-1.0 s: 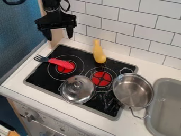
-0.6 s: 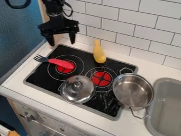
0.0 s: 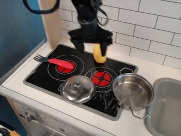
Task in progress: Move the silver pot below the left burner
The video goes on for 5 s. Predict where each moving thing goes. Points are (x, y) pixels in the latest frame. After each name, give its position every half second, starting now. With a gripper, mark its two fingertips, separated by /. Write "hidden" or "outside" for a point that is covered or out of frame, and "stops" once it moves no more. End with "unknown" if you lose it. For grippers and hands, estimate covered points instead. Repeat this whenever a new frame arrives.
silver pot: (133, 92) (133, 92) (133, 92) (133, 92) (132, 93) (129, 91) (121, 77) (95, 65) (69, 61) (57, 66) (45, 72)
black robot gripper: (81, 52)/(104, 56) (94, 66)/(116, 70) (97, 77)/(118, 84) (98, 85)/(119, 93) (102, 88)/(115, 93) (107, 87)/(112, 88) (98, 76)/(103, 77) (74, 67)/(79, 68) (49, 67)/(54, 66) (38, 74)/(43, 73) (27, 82)/(33, 79)

